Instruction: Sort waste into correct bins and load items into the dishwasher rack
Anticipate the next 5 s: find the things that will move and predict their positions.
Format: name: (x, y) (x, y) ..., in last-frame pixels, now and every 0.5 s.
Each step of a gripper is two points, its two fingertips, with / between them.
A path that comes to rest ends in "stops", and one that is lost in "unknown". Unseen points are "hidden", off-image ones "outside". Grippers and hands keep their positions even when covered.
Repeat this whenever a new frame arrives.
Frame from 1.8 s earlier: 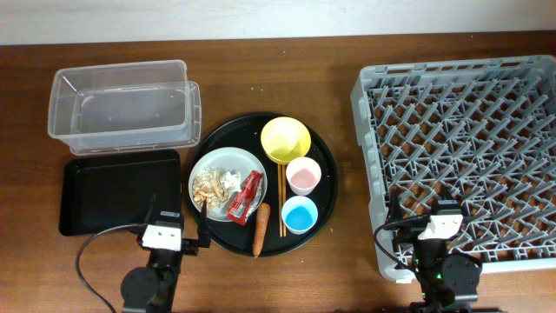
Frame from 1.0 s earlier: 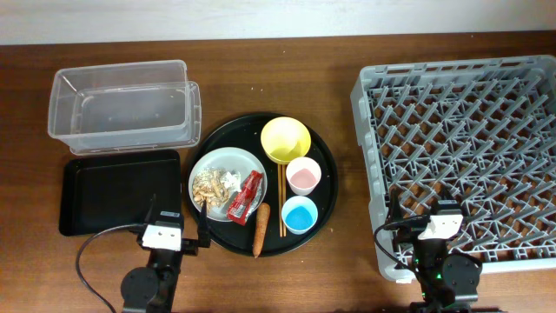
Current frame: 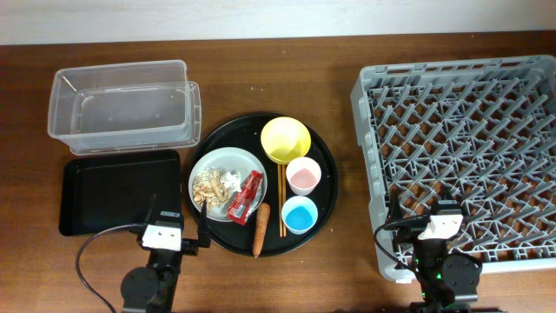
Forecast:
crumpled white tissue: (231, 181) (231, 181) (231, 181) (231, 181) (231, 181) hidden hidden hidden (142, 124) stops
red wrapper: (245, 197) (245, 197) (245, 197) (245, 197) (245, 197) (245, 197) (245, 197) (245, 197) (245, 197) (240, 187) (174, 119)
robot's left gripper: (157, 195)/(204, 201) (157, 195)/(204, 201) (157, 195)/(204, 201) (156, 192)/(203, 199) (162, 163)/(209, 173) (220, 166)/(250, 176) (225, 153)/(225, 153) (133, 101)/(165, 99) (232, 201)/(258, 211) (244, 207)/(246, 207) (152, 96)/(156, 96)

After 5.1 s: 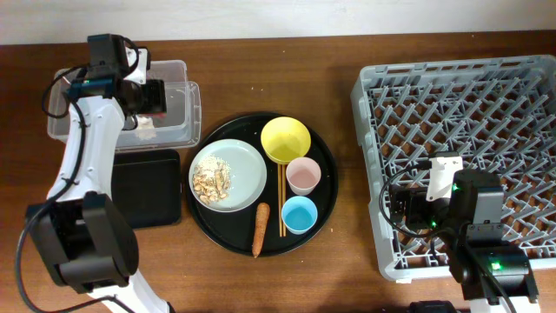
blue cup: (300, 215) (300, 215) (300, 215) (296, 221) (297, 151) (319, 162) (353, 159) (394, 150) (488, 173) (522, 204) hidden
robot's left gripper: (140, 99)/(164, 98) (237, 172)/(262, 178) (257, 201)/(286, 210) (283, 218)/(287, 220) (279, 149)/(279, 149) (303, 156)/(303, 156) (327, 165)/(327, 165) (237, 154)/(246, 152) (150, 167)/(167, 163) (146, 168)/(171, 162) (237, 150)/(259, 153)
robot's right gripper: (391, 188)/(437, 185) (395, 195)/(441, 195) (397, 197)/(444, 197) (397, 197)/(444, 198) (356, 168)/(392, 157) (335, 190)/(335, 152) (336, 185)/(335, 158) (343, 153)/(356, 144) (506, 181)/(530, 195) (511, 186)/(547, 220) (403, 151)/(445, 159)

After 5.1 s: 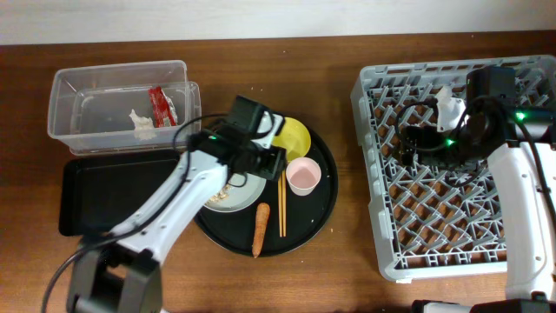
pink cup: (303, 176) (298, 165) (295, 130) (315, 132) (466, 145) (524, 161) (517, 165) (515, 166) (515, 166) (515, 166) hidden
yellow bowl: (286, 140) (286, 140) (286, 140) (286, 140) (286, 140) (286, 140) (286, 140) (285, 142) (285, 143) (391, 100) (515, 103)
robot's left gripper: (262, 157)/(283, 163) (290, 165)/(290, 165) (284, 125)/(284, 125) (287, 128)/(289, 128) (197, 149)/(222, 148) (191, 149)/(218, 148) (189, 149)/(220, 148) (141, 165)/(176, 156) stops
robot's right gripper: (393, 153)/(436, 159) (396, 152)/(440, 156) (315, 152)/(326, 125) (300, 153)/(305, 137) (463, 133)/(483, 142) (512, 158)/(529, 176) (501, 115)/(535, 145) (302, 128)/(336, 126) (306, 147)/(307, 147) (490, 77)/(490, 77) (543, 110)/(544, 110)

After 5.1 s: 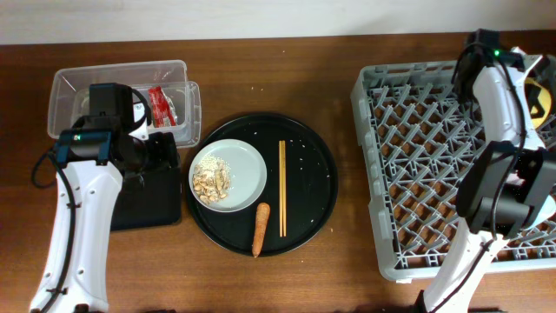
yellow bowl: (532, 103) (493, 123) (480, 136) (480, 136) (480, 136) (480, 136) hidden (480, 136) (480, 136) (480, 136) hidden
wooden chopstick: (284, 189) (284, 189) (284, 189) (284, 189) (301, 188) (360, 159) hidden hidden hidden hidden hidden
wooden chopstick: (280, 189) (280, 189) (280, 189) (280, 189) (270, 189) (269, 189) (269, 189) (269, 189) (306, 178) (357, 164) (382, 165)
robot's right gripper: (539, 113)/(539, 113) (476, 139)/(510, 144) (309, 154)/(346, 152) (282, 194)/(316, 192) (302, 195)/(304, 195) (356, 165)/(356, 165) (386, 174)/(400, 173) (280, 184)/(301, 179) (271, 192)/(291, 189) (306, 179)/(306, 179) (390, 180)/(394, 179)

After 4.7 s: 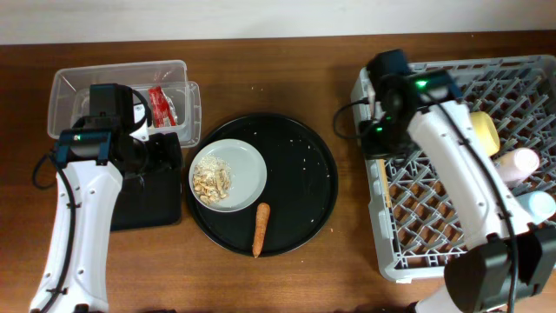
wooden chopstick: (381, 157) (384, 171) (387, 184) (390, 195) stops
carrot: (261, 230) (260, 230) (259, 230) (259, 231) (185, 214) (100, 199) (105, 212) stops
robot's left gripper: (138, 168)/(180, 157) (147, 167)/(189, 158) (231, 207)/(270, 220) (256, 232)/(263, 235) (225, 193)/(232, 195) (96, 199)/(101, 195) (71, 158)/(104, 136) (166, 136)/(213, 134) (166, 136)/(213, 134) (167, 127)/(214, 125) (232, 140)/(274, 148)
robot's right gripper: (379, 153)/(379, 153) (387, 172)/(406, 169) (385, 163)/(432, 160) (385, 163)/(432, 160) (385, 163)/(432, 161) (385, 164)/(432, 161) (385, 165)/(432, 162) (385, 164)/(431, 161) (385, 164)/(431, 161) (385, 165)/(432, 163) (388, 170)/(435, 167)

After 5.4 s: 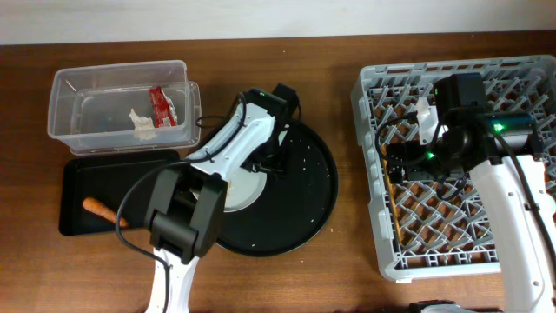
pale grey plate: (228, 176) (223, 171) (195, 164) (165, 169) (153, 171) (137, 165) (130, 162) (131, 161) (132, 160) (206, 149) (266, 172)
pile of food scraps: hidden (207, 177) (177, 167) (149, 178) (144, 193) (136, 197) stops
robot's left gripper: (254, 171)/(280, 178) (260, 185)/(260, 185) (244, 178)/(244, 178) (191, 173)/(191, 173) (182, 163)/(182, 163) (142, 150)/(142, 150) (132, 151)/(132, 151) (132, 148)/(132, 148) (132, 149)/(132, 149) (259, 142)/(259, 142) (277, 180)/(301, 194)
robot's right gripper: (389, 170)/(436, 167) (389, 171)/(436, 168) (389, 172)/(437, 169) (390, 172)/(438, 169) (391, 173)/(439, 170) (392, 176)/(440, 173) (392, 179)/(440, 176) stops

